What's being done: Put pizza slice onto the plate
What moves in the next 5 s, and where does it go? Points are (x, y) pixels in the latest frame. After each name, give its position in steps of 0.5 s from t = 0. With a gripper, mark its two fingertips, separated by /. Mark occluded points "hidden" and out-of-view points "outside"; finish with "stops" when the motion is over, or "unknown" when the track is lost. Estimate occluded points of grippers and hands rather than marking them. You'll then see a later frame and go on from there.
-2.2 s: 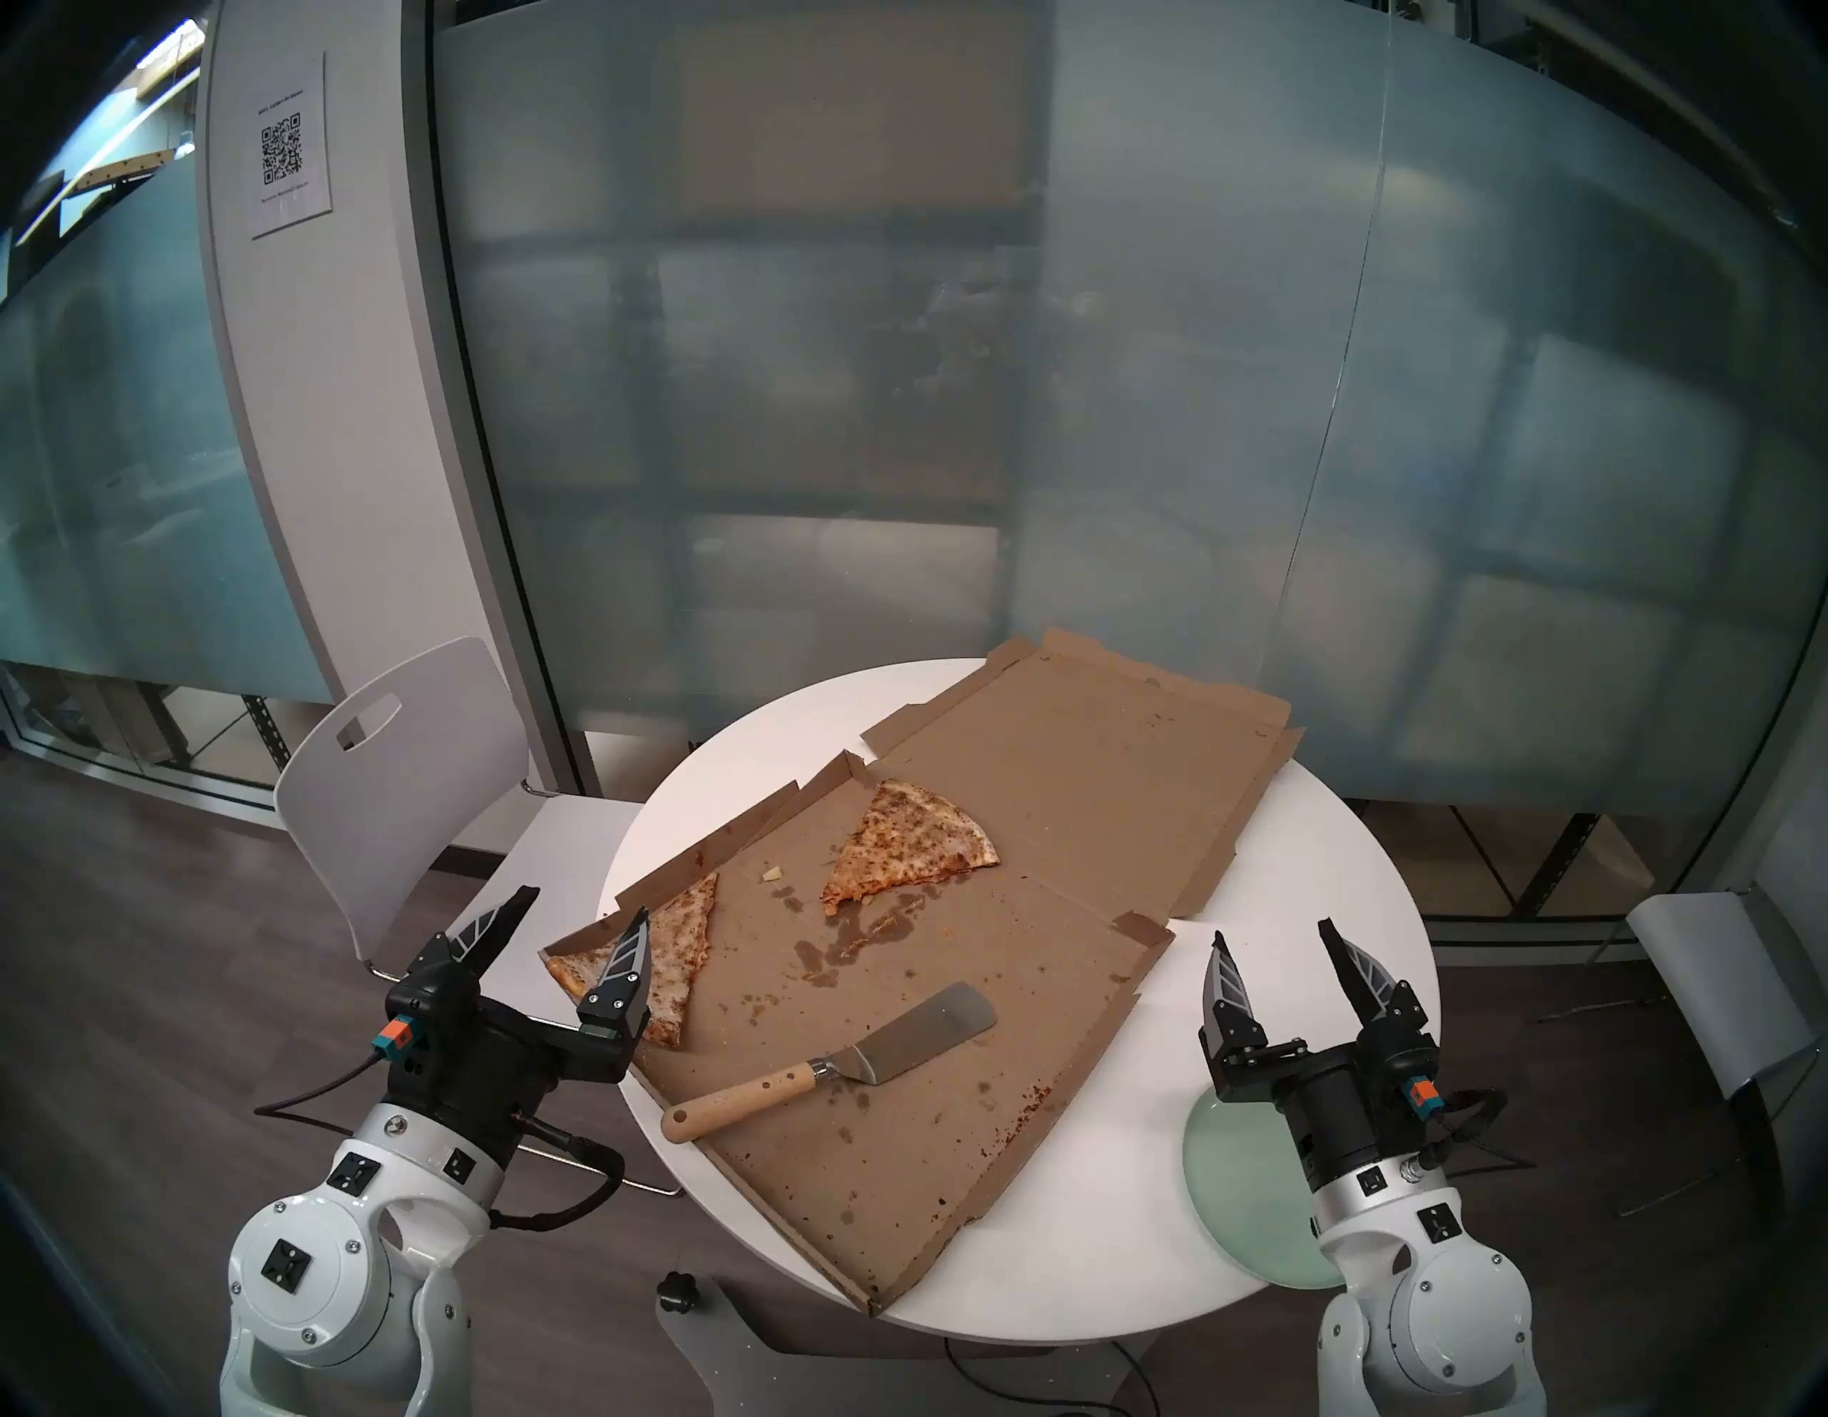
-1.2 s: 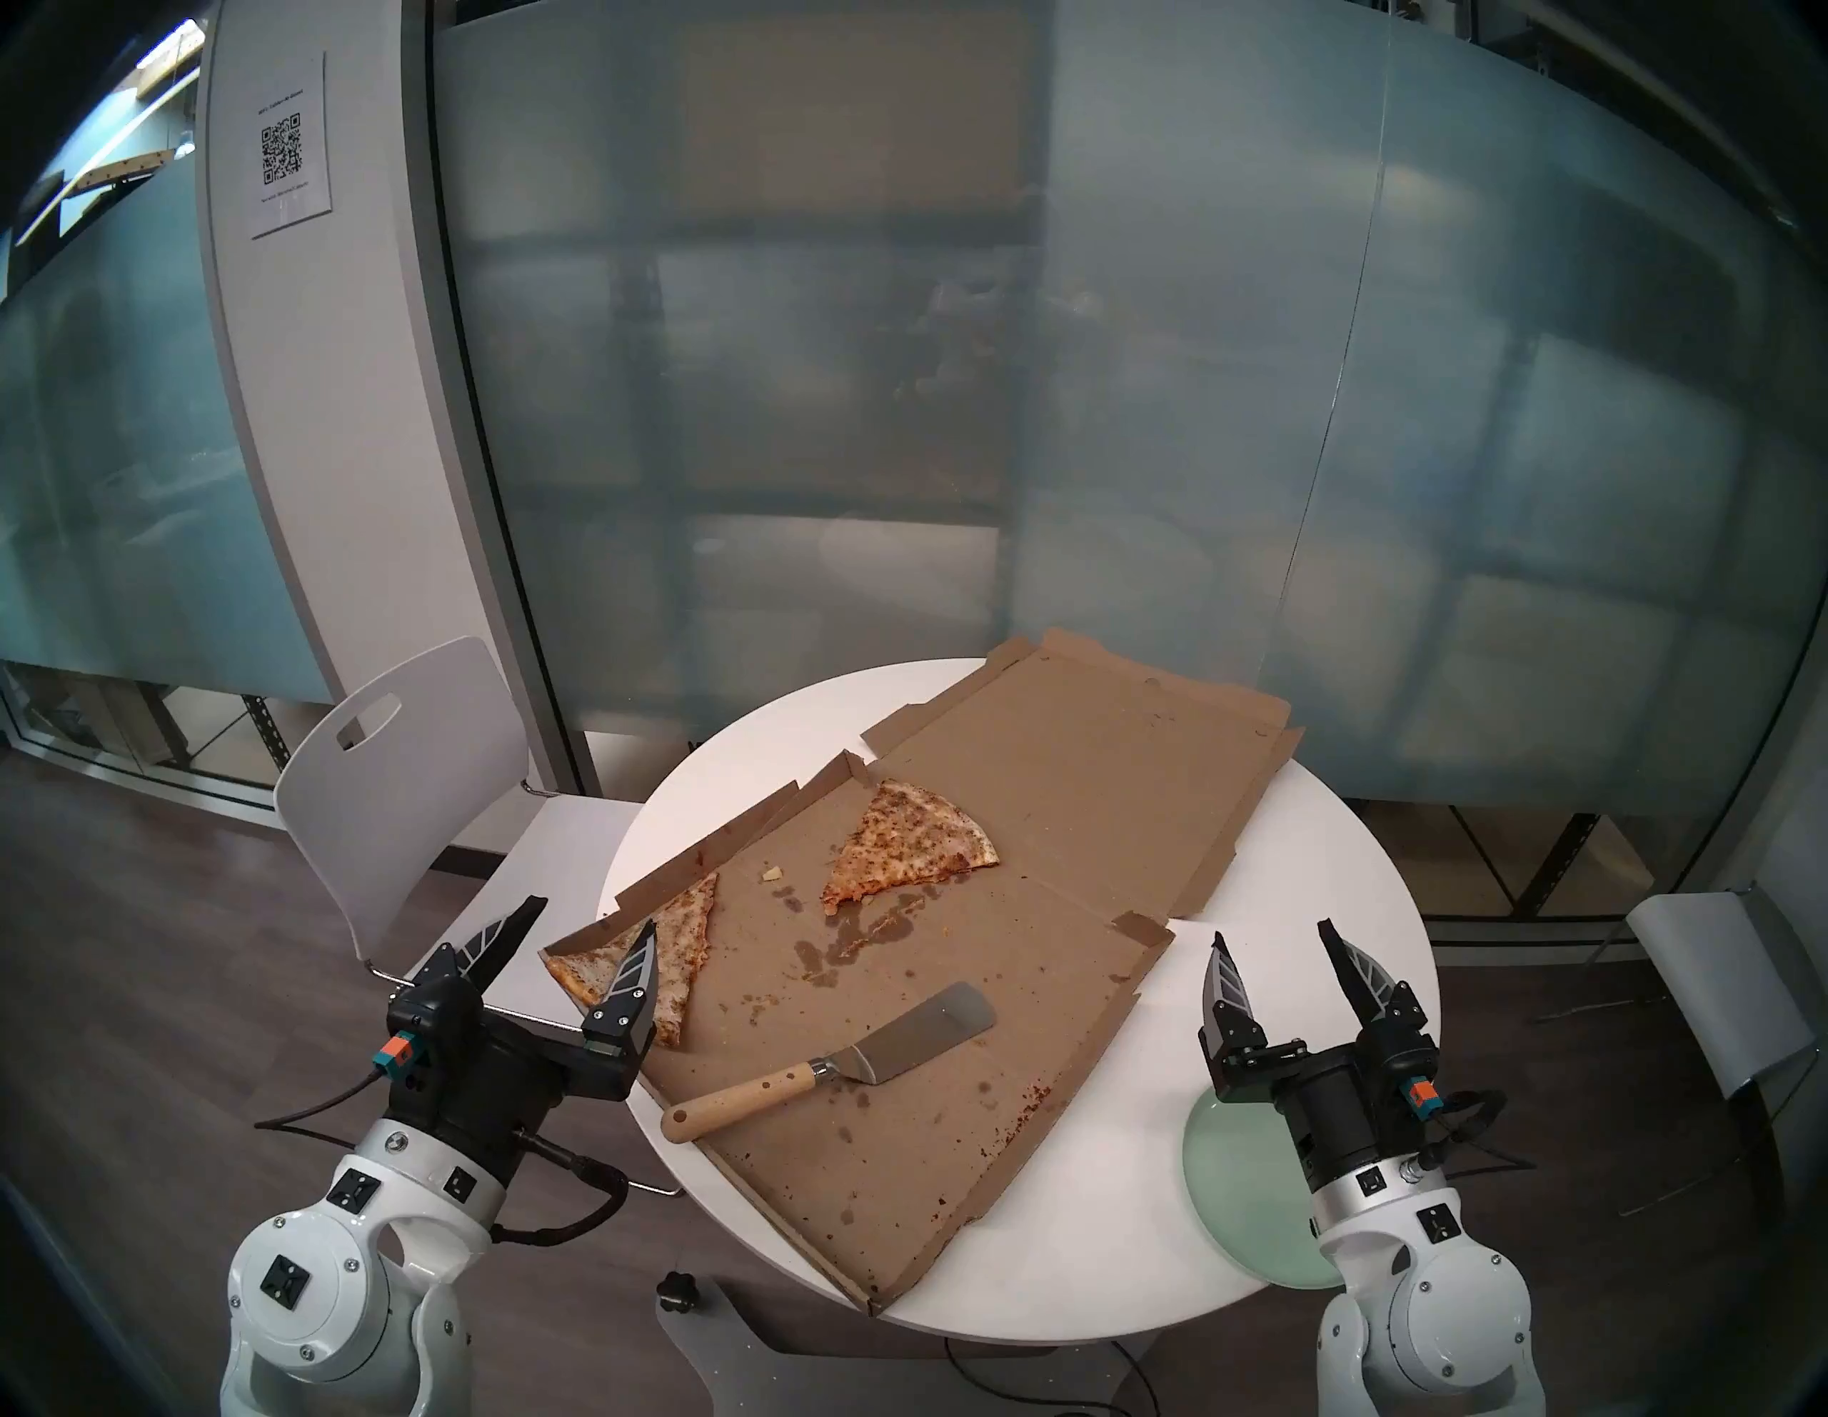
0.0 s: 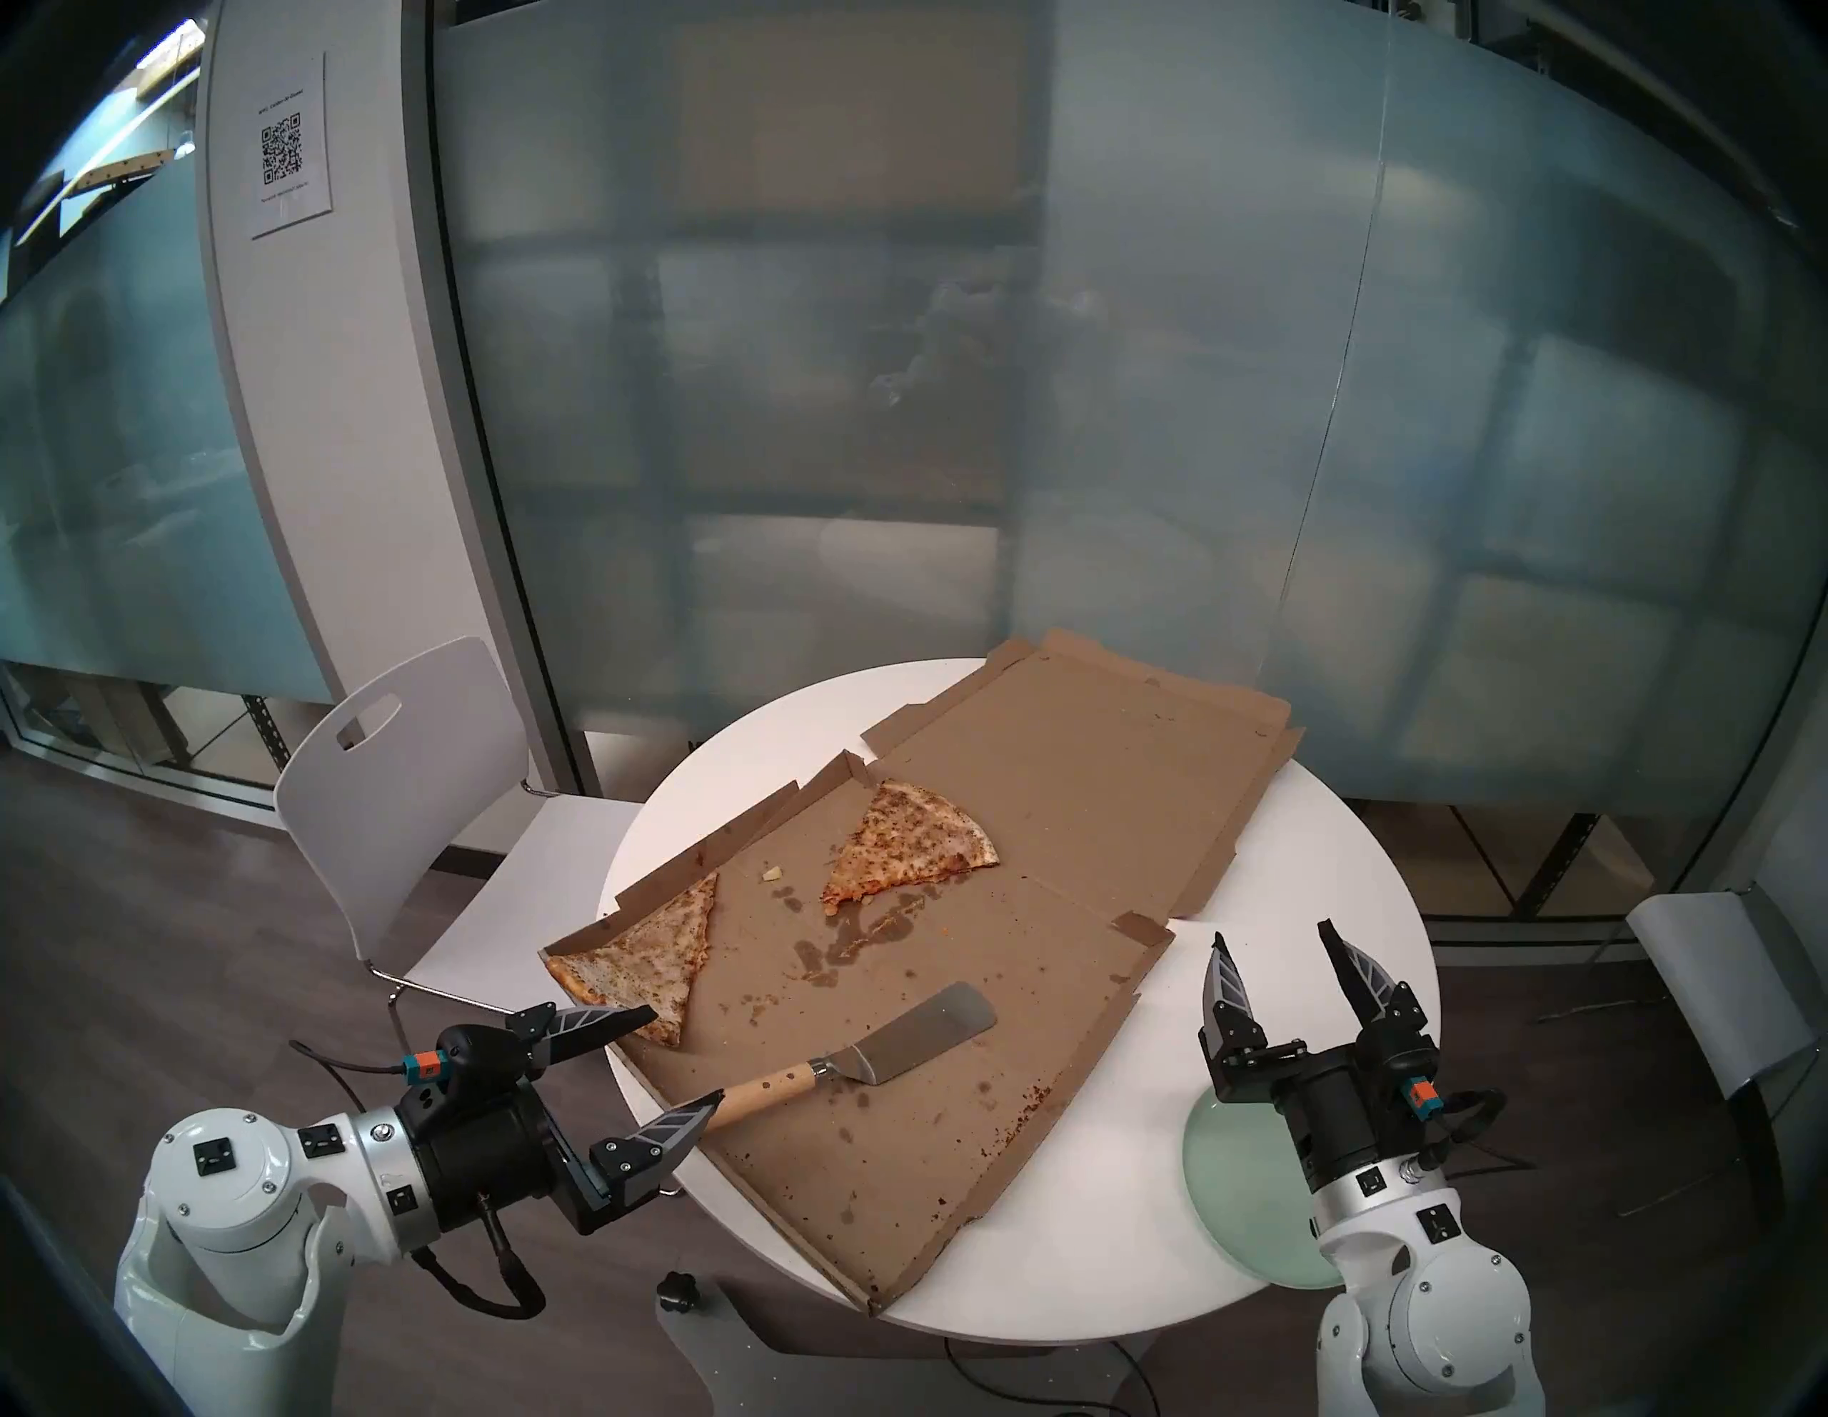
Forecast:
robot's left gripper: (658, 1016)/(723, 1090) (688, 1013)/(751, 1084) (724, 1039)/(778, 1117) (731, 1052)/(776, 1132) (740, 1050)/(780, 1130) (743, 1049)/(780, 1128) (752, 1049)/(787, 1129) (753, 1046)/(786, 1126) (754, 1047)/(781, 1111) (759, 1077)/(772, 1112) (752, 1067)/(763, 1093)

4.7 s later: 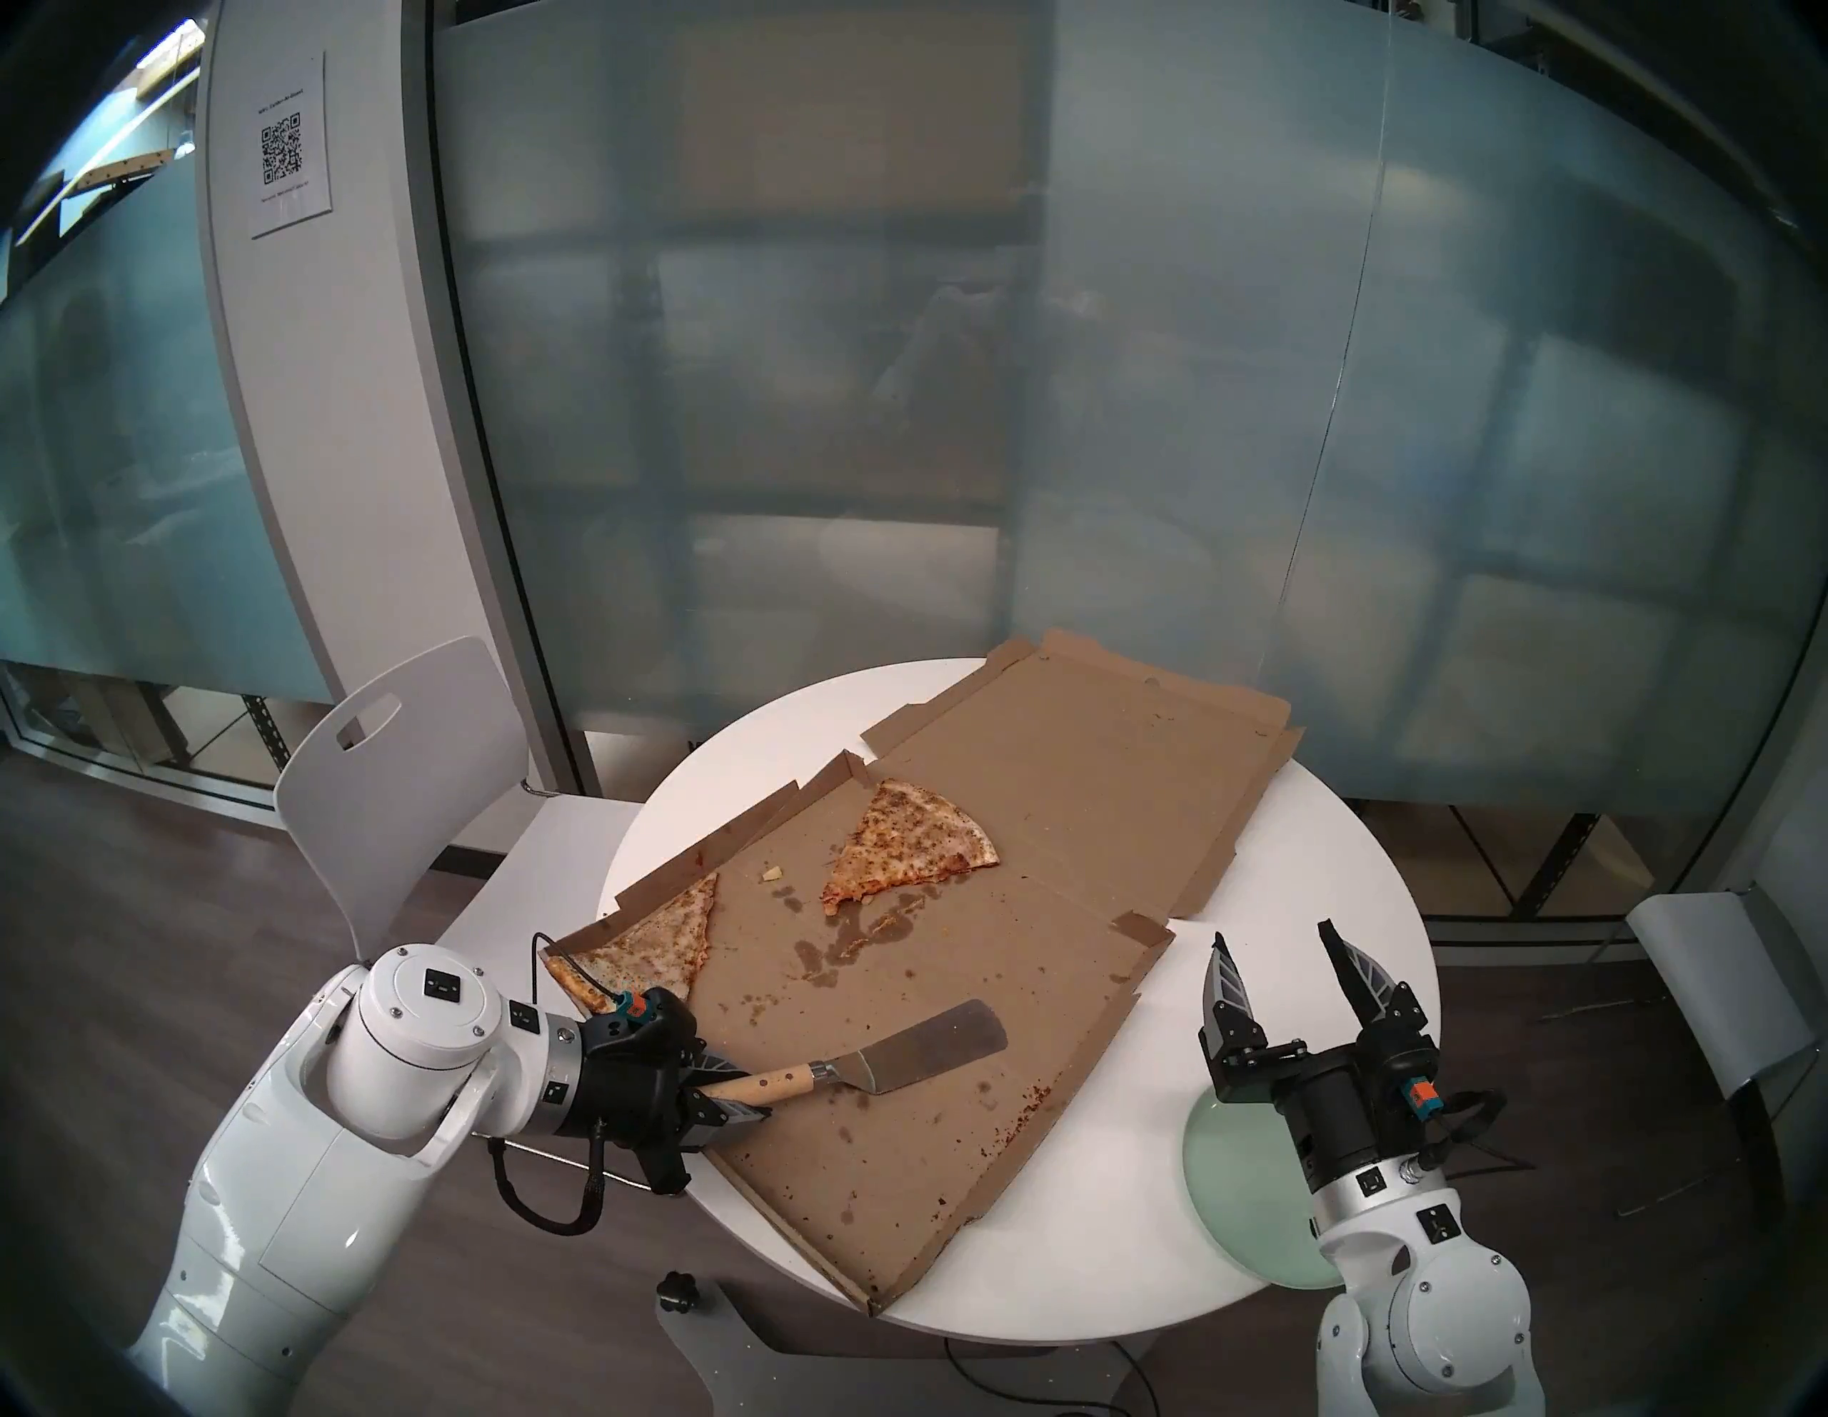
wooden-handled metal spatula: (848, 1066) (826, 1026) (768, 951) (674, 960) (577, 995) (499, 1043) (453, 1052) (423, 1040) (421, 1011) stops
robot's left gripper: (760, 1081)/(771, 1111) (741, 1044)/(753, 1069) (683, 981)/(697, 1004) (606, 984)/(621, 1006) (476, 1050)/(491, 1073) (360, 1132)/(377, 1156) (329, 1143)/(346, 1165) (337, 1107)/(355, 1125) (329, 1077)/(348, 1094) stops
robot's right gripper: (1316, 932)/(1217, 938) (1316, 932)/(1217, 938) (1316, 932)/(1217, 938) (1316, 932)/(1217, 939) (1316, 932)/(1217, 939) (1316, 933)/(1217, 939) (1316, 932)/(1217, 939) (1316, 932)/(1217, 939) (1313, 933)/(1213, 941) (1191, 951)/(1097, 983) (1096, 992)/(1008, 1037)

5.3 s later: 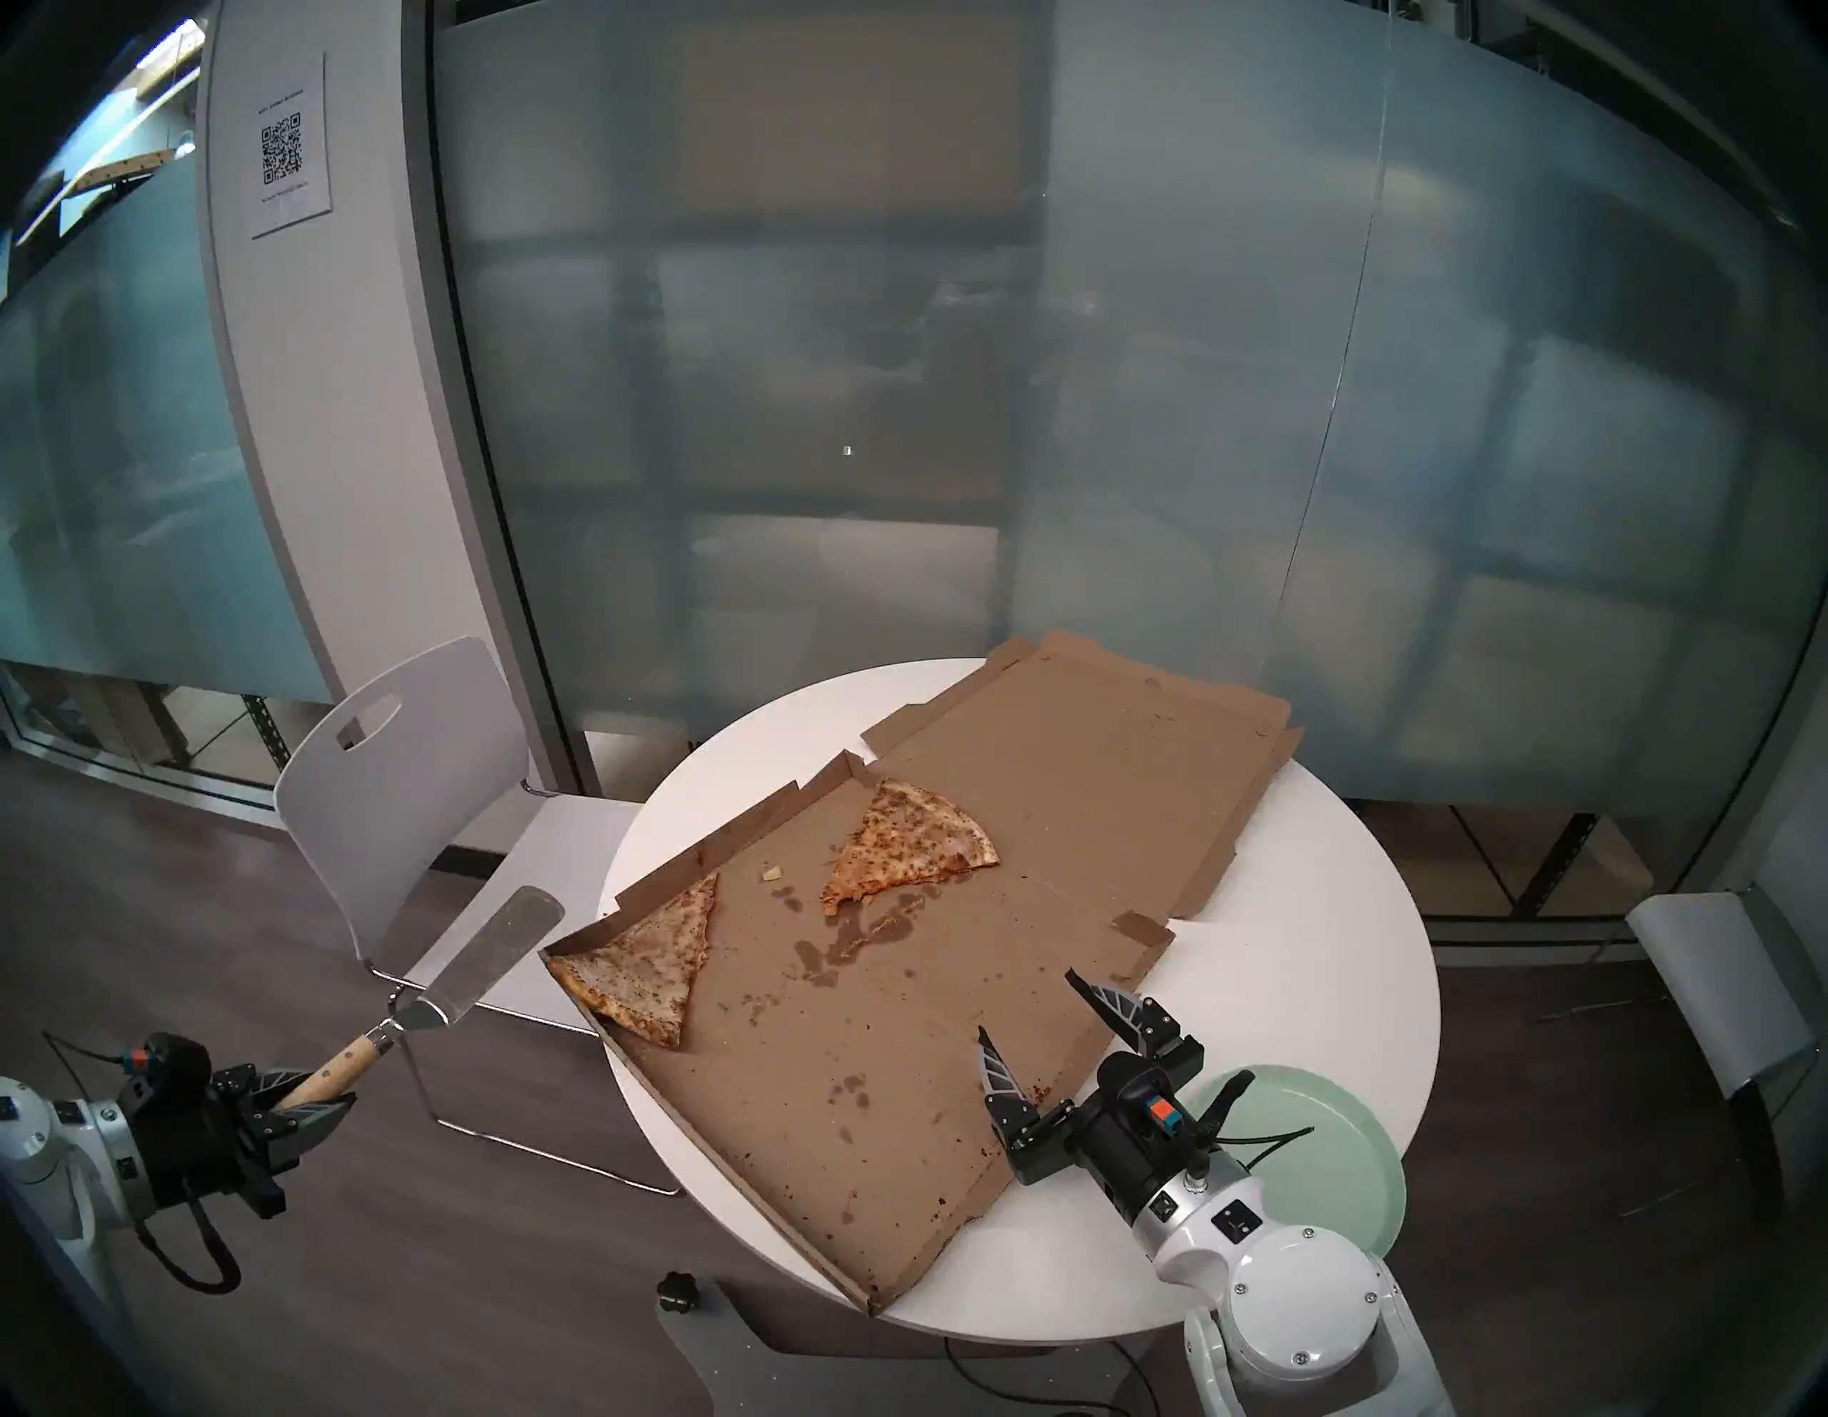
wooden-handled metal spatula: (423, 1006) (425, 1013) (427, 1021) (422, 1027) (407, 1029) (392, 1029) (389, 1021) (406, 1023) (426, 1023) (456, 1035) (486, 1053)
large cheese pizza slice: (648, 966) (648, 966) (648, 966) (648, 966) (648, 966) (648, 966) (648, 966) (649, 966) (655, 971) (670, 975) (689, 980)
robot's left gripper: (334, 1081)/(352, 1099) (326, 1082)/(344, 1101) (337, 1089)/(354, 1109) (332, 1080)/(348, 1100) (303, 1078)/(318, 1099) (297, 1085)/(312, 1106) (289, 1072)/(303, 1093) (316, 1073)/(330, 1094) (335, 1076)/(349, 1097) (355, 1080)/(368, 1102) (395, 1104)/(408, 1128)
robot's right gripper: (1068, 980)/(983, 1030) (983, 1006)/(979, 1009) (954, 985)/(952, 987) (942, 1004)/(939, 1007) (939, 1014)/(937, 1016) (935, 1016)/(933, 1019) (931, 1021)/(928, 1023) (930, 1029)/(928, 1031) stops

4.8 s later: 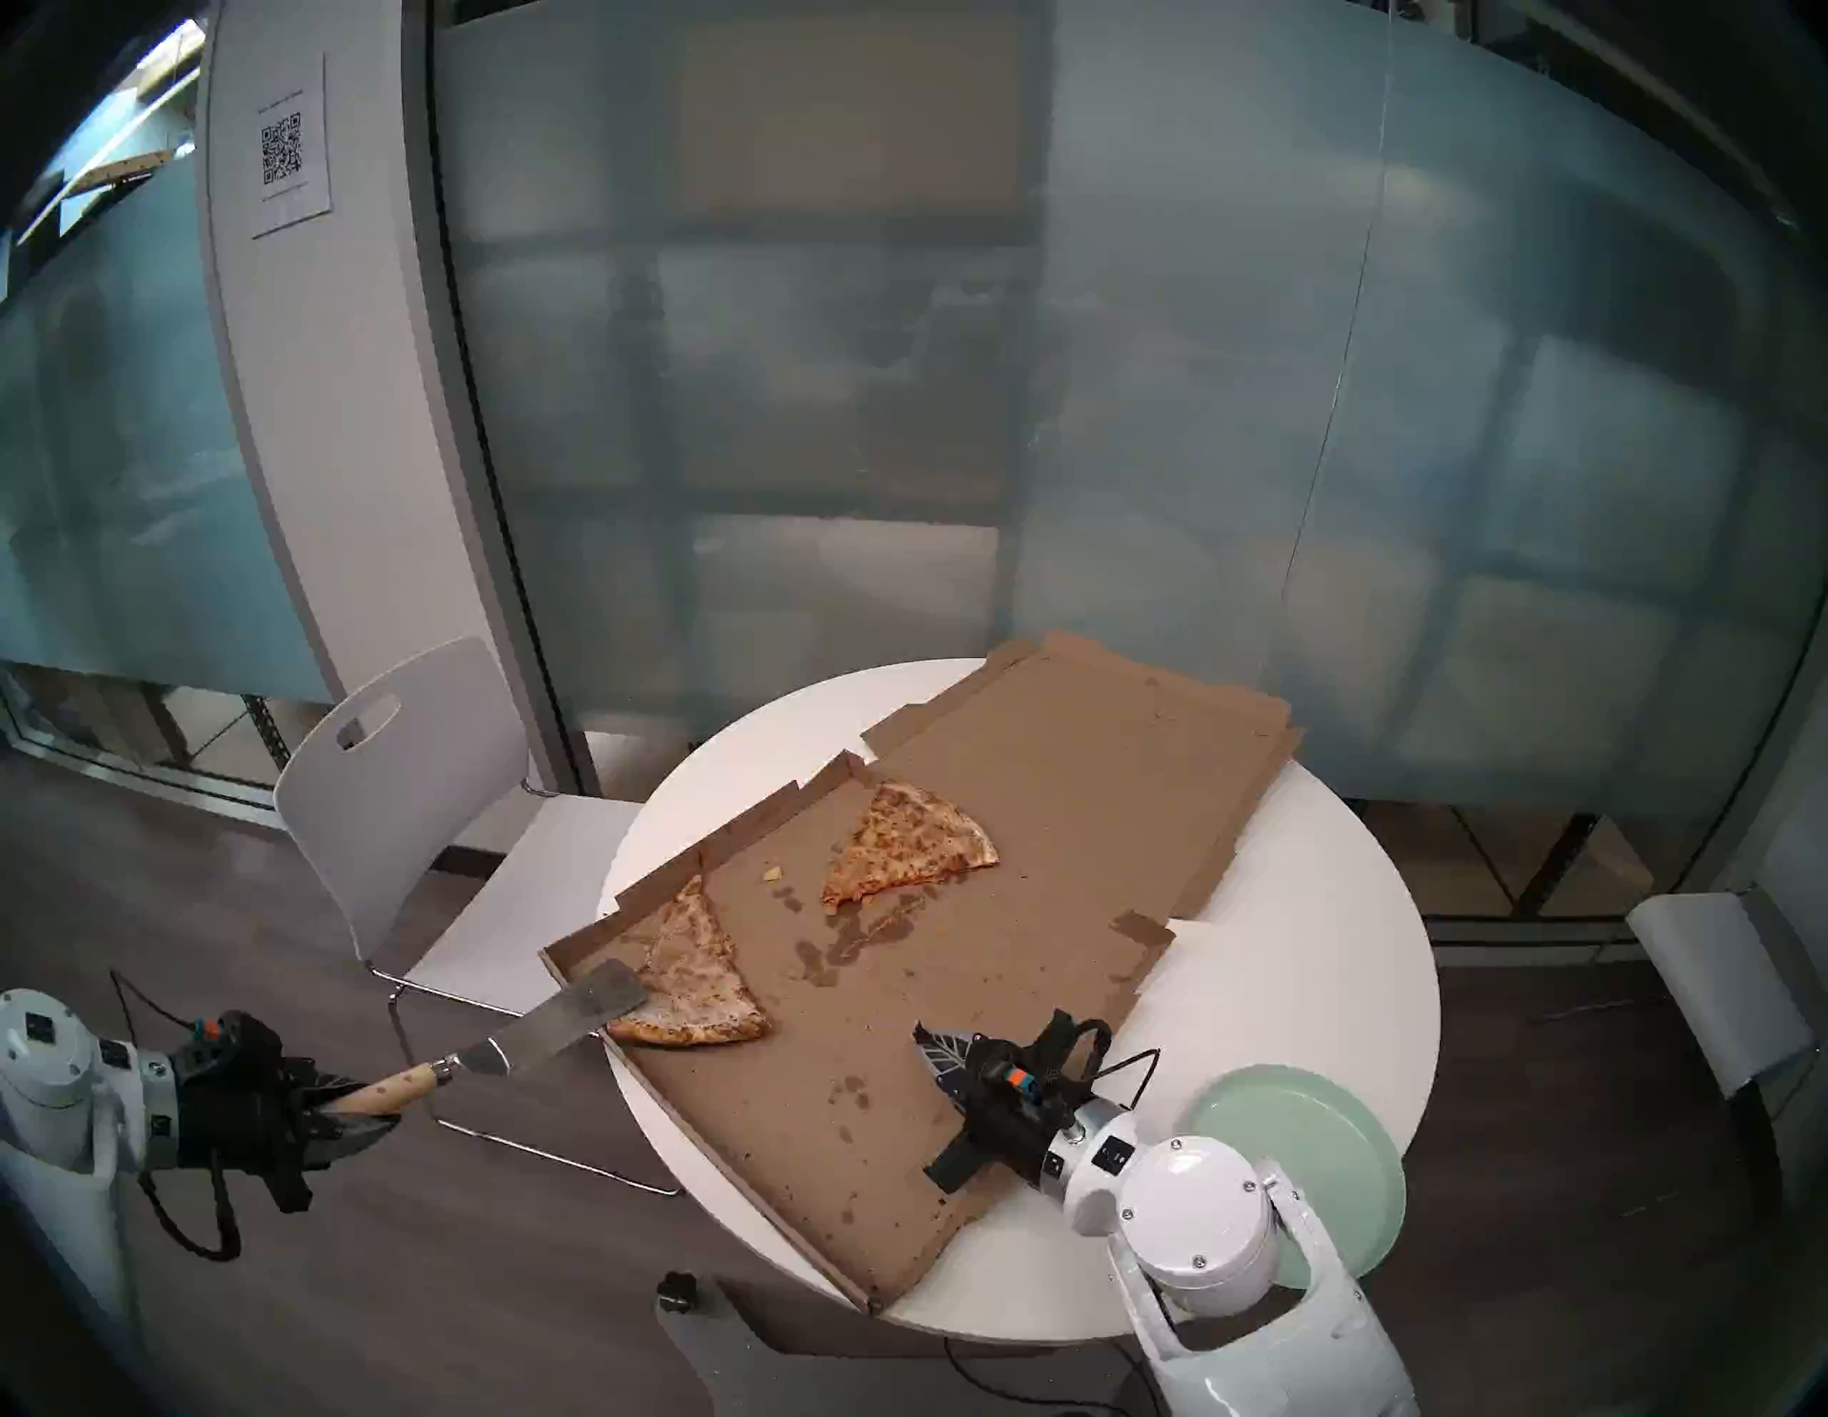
wooden-handled metal spatula: (480, 1054) (496, 1052) (474, 995) (443, 926) (470, 972) (472, 993) (466, 978) (468, 966) (471, 931) (491, 923) (513, 914)
robot's left gripper: (385, 1096)/(397, 1120) (403, 1100)/(414, 1125) (352, 1008)/(362, 1033) (340, 962)/(350, 984) (368, 995)/(373, 1018) (370, 1004)/(371, 1028) (356, 962)/(354, 986) (368, 943)/(363, 967) (369, 905)/(364, 930) (387, 892)/(381, 916) (421, 872)/(415, 896)

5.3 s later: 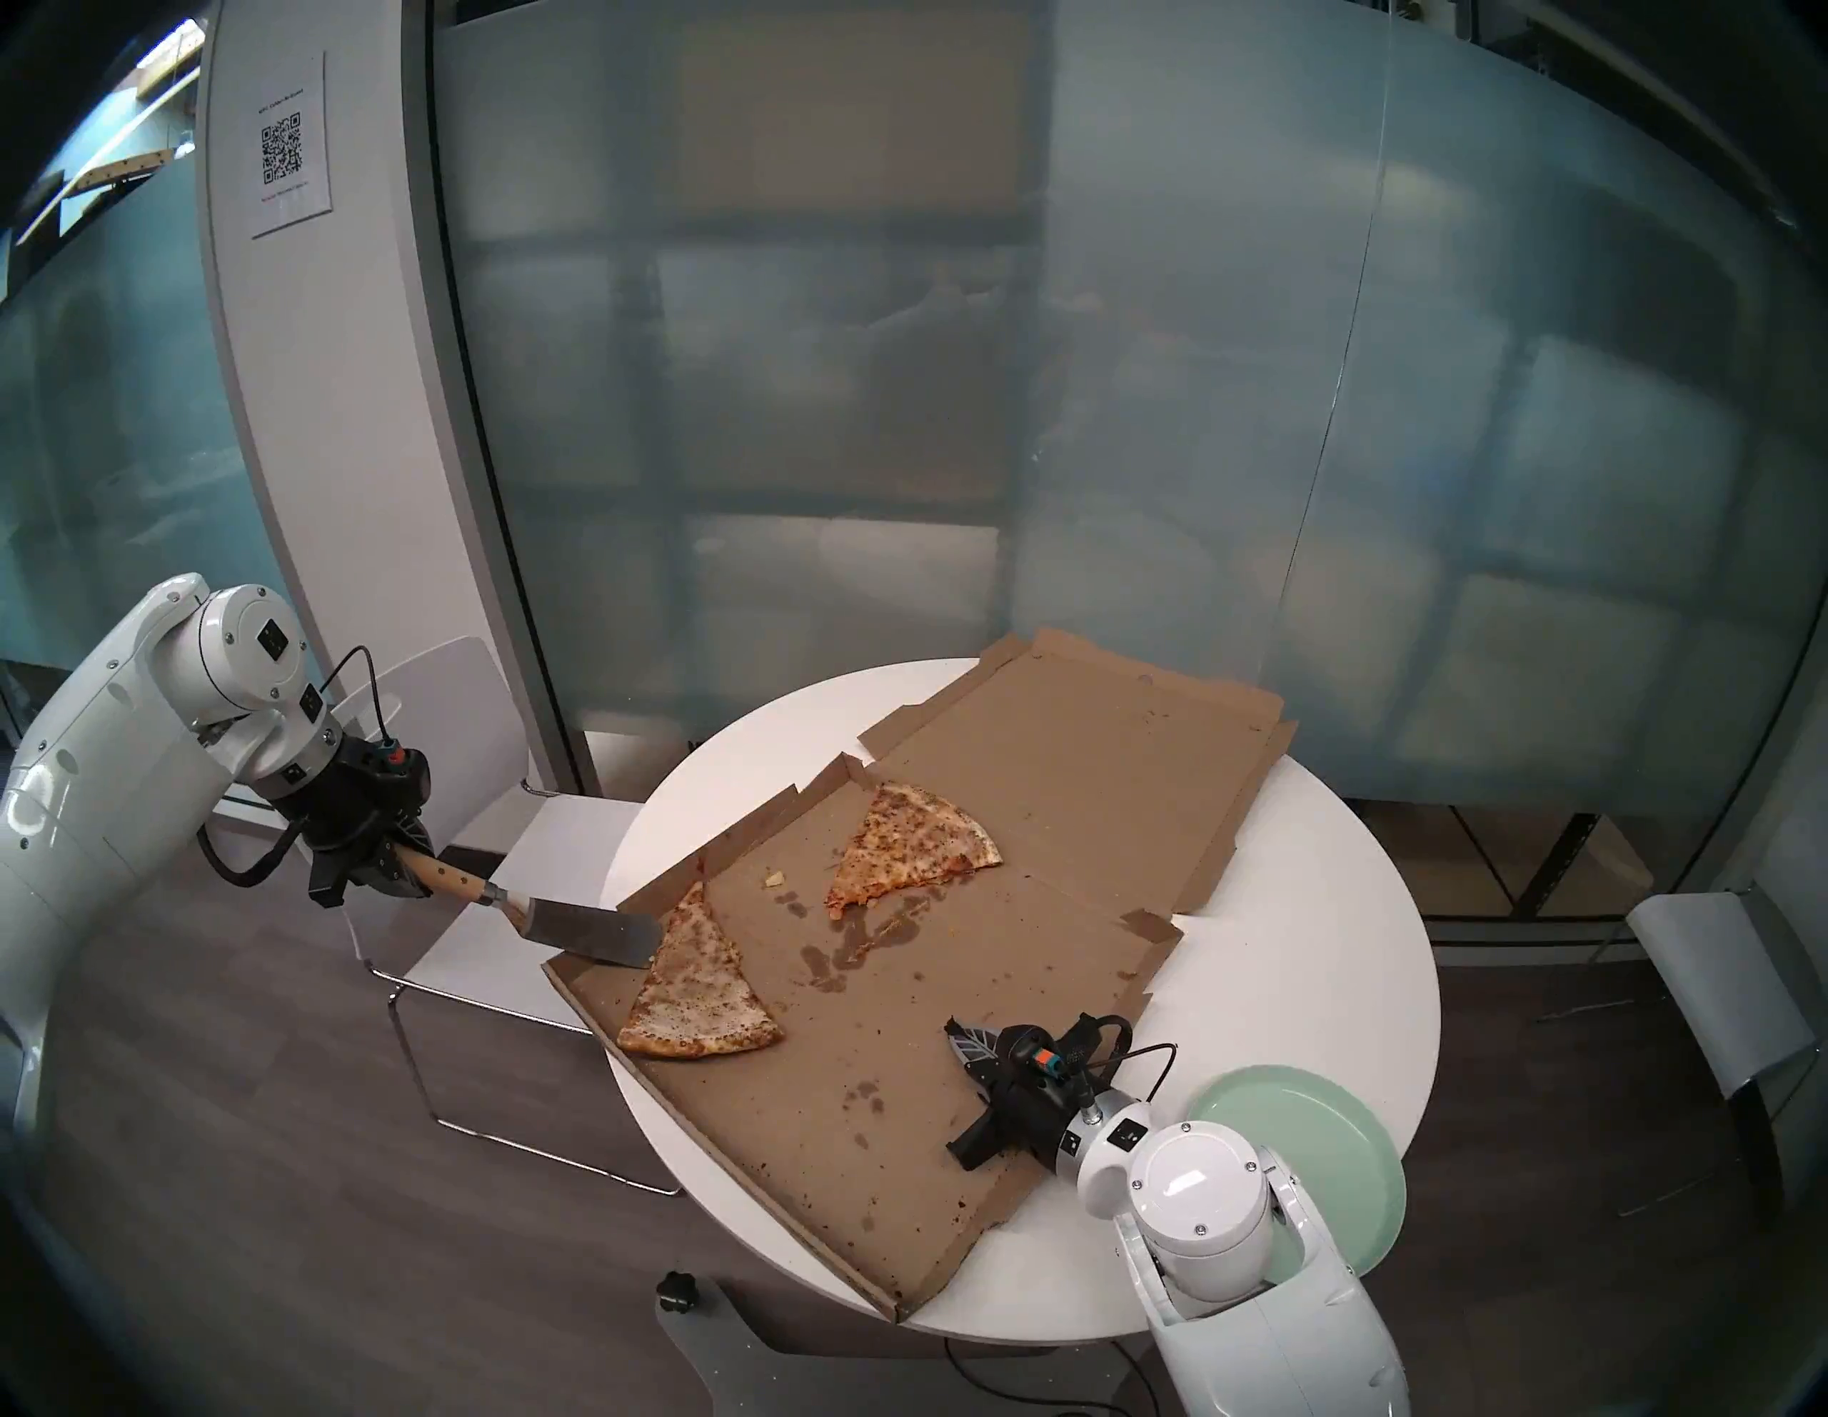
wooden-handled metal spatula: (526, 908) (555, 919) (585, 930) (586, 945) (567, 964) (551, 982) (552, 965) (562, 954) (570, 963) (578, 972) (589, 972)
large cheese pizza slice: (697, 986) (728, 1006) (759, 1026) (772, 1035) stops
robot's left gripper: (430, 871)/(424, 895) (448, 882)/(441, 903) (489, 880)/(480, 900) (490, 921)/(480, 943) (461, 951)/(451, 973) (431, 936)/(422, 956) (444, 923)/(434, 943) (454, 899)/(443, 917) (468, 893)/(457, 911) (476, 908)/(464, 926) (494, 904)/(482, 921)

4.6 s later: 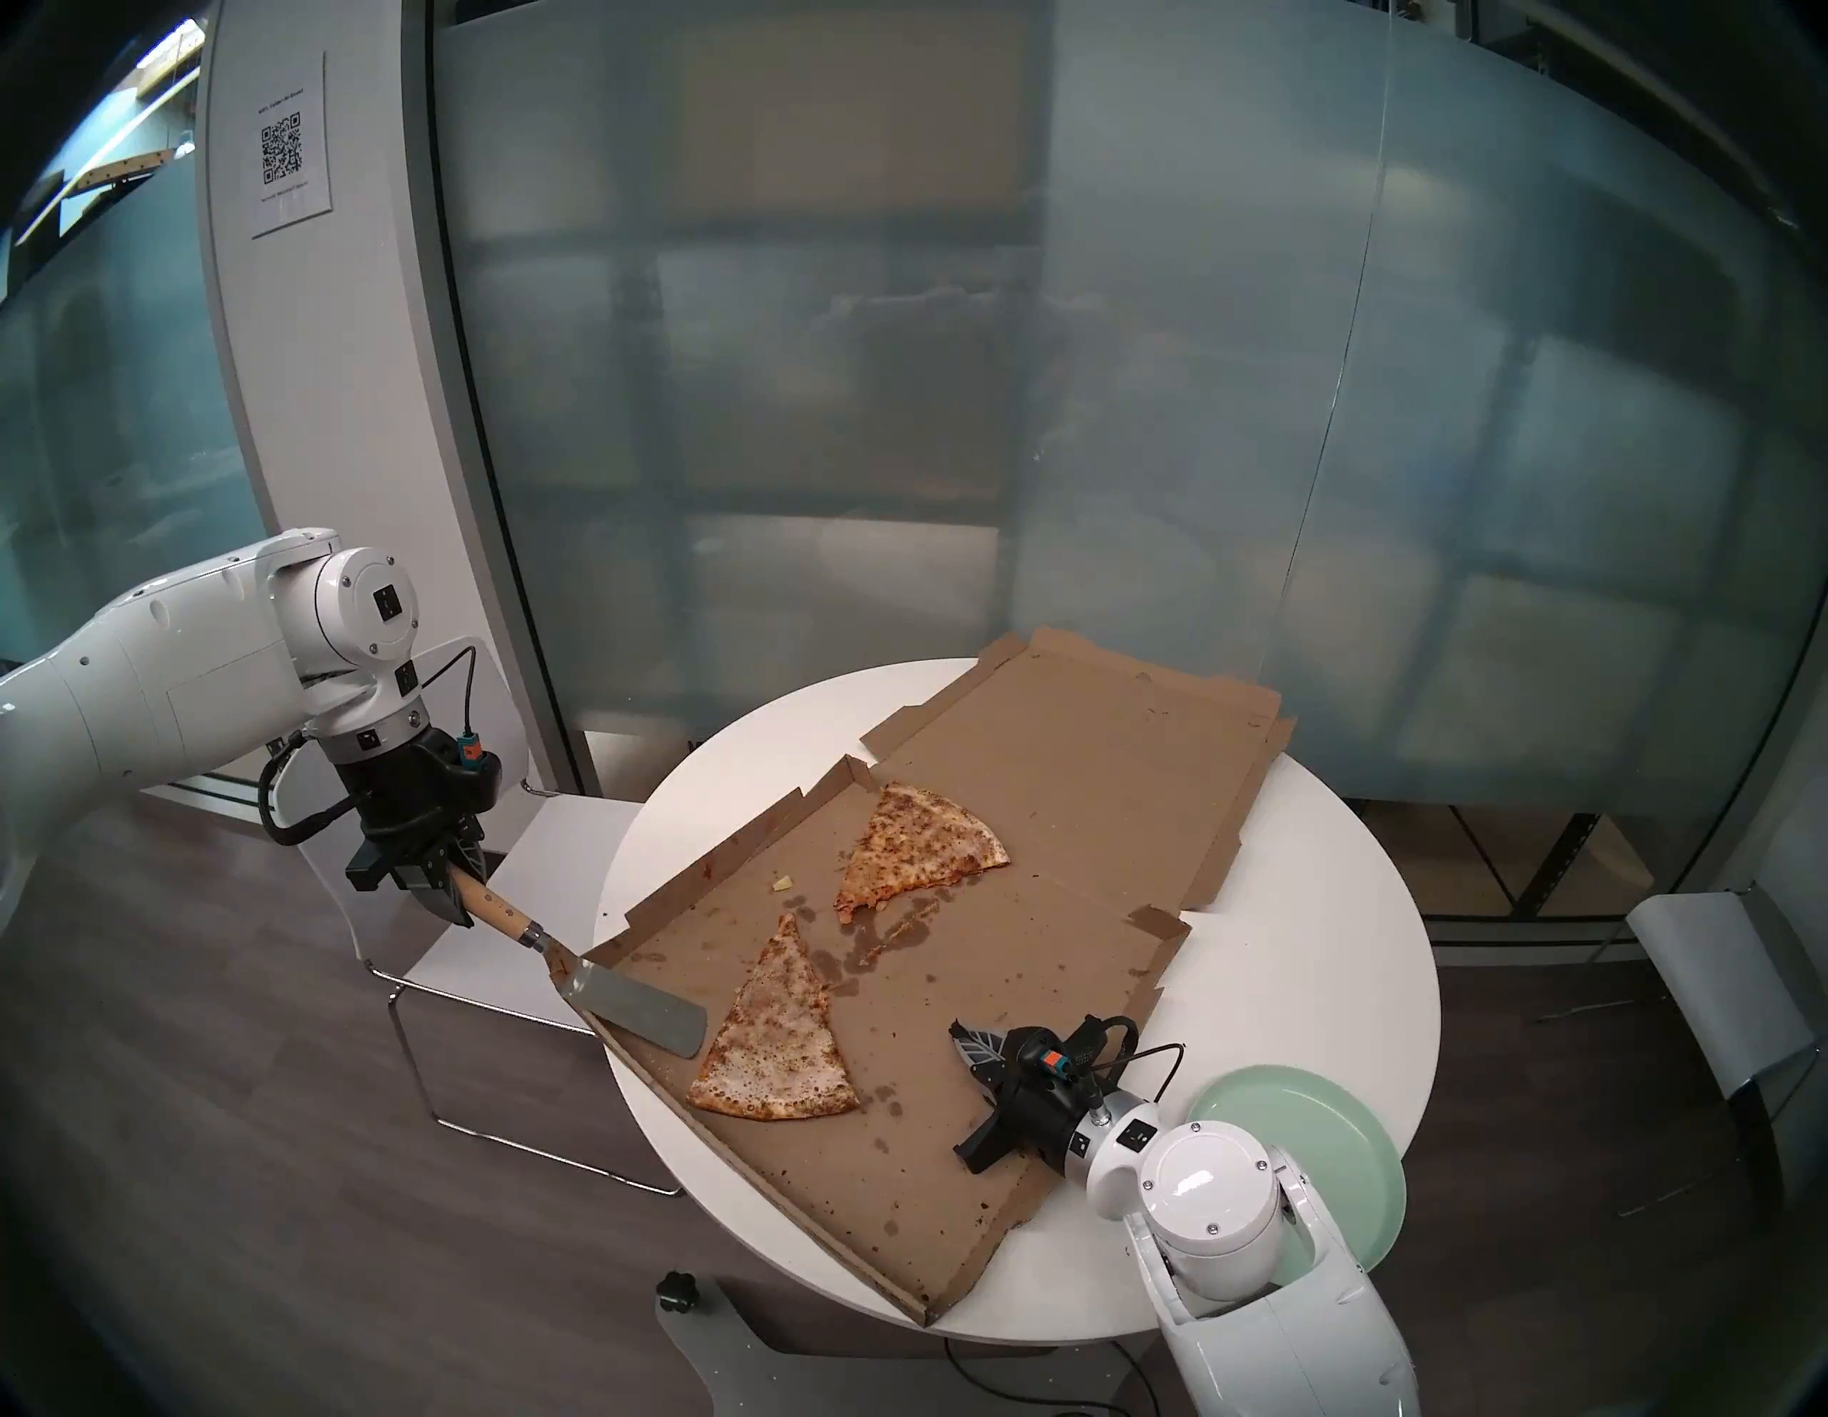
wooden-handled metal spatula: (580, 974) (591, 971) (597, 977) (603, 983) (614, 988) stops
large cheese pizza slice: (774, 1037) (774, 1037) (783, 1037) (791, 1040) (805, 1040) stops
robot's left gripper: (478, 907)/(466, 925) (498, 903)/(485, 921) (507, 911)/(494, 928) (517, 923)/(504, 940) (527, 929)/(517, 948) (524, 936)/(514, 955) (521, 939)/(511, 957) (516, 945)/(505, 964) stops
robot's right gripper: (957, 1029)/(955, 1031) (961, 1031)/(958, 1033) (962, 1032)/(960, 1034) (961, 1036)/(959, 1038) (959, 1036)/(956, 1038) (962, 1028)/(960, 1031) (1060, 973)/(1058, 974) (1067, 982)/(1064, 984) (1042, 953)/(1040, 954) (1023, 923)/(1021, 925) (1007, 952)/(1004, 954)

